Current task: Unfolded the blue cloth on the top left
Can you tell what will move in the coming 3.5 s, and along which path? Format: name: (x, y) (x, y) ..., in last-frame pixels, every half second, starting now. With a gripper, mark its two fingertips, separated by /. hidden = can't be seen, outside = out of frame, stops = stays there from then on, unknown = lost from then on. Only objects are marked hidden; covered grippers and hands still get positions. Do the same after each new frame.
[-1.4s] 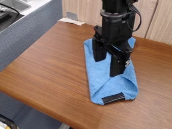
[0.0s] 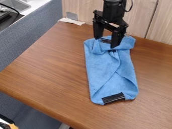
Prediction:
blue cloth with black tape: (110, 69) (110, 69) (110, 69) (110, 68) (109, 63) (106, 63) (102, 61) (101, 61)
black robot gripper: (99, 38)/(114, 47) (95, 41)/(107, 48) (94, 44)/(99, 48) (92, 37)/(96, 39) (83, 24)/(86, 25) (65, 26)/(68, 27) (53, 32)/(56, 33) (44, 33)/(53, 35)

